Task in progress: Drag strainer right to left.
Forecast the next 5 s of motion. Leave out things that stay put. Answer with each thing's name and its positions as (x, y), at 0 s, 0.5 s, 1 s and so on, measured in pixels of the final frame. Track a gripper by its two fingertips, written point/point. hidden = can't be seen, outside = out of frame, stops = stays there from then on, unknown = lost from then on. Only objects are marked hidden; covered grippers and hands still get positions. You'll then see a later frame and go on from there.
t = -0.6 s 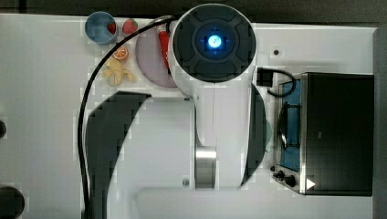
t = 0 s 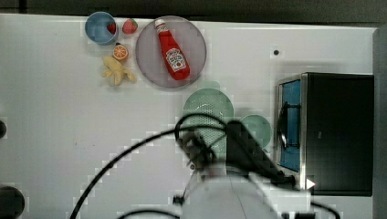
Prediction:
green oval strainer: (208, 126) (208, 126) (208, 126) (204, 126) (192, 129) (191, 130) (183, 133) (164, 137) (150, 140) (137, 140) (119, 137)
gripper: (225, 184)/(196, 144) (217, 143)/(201, 114) (203, 154)/(197, 130) (189, 134)/(188, 110) (183, 144)/(180, 120) (181, 142)/(178, 119) (166, 148)/(163, 124) (147, 151)/(147, 127) (126, 152)/(126, 127) (117, 150)/(118, 125) (99, 148)/(100, 124)

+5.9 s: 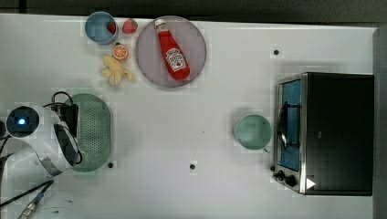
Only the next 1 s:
green oval strainer: (86, 132) (77, 132) hidden
gripper: (65, 142)/(67, 117) (66, 149)/(67, 124) (92, 141)/(83, 113)

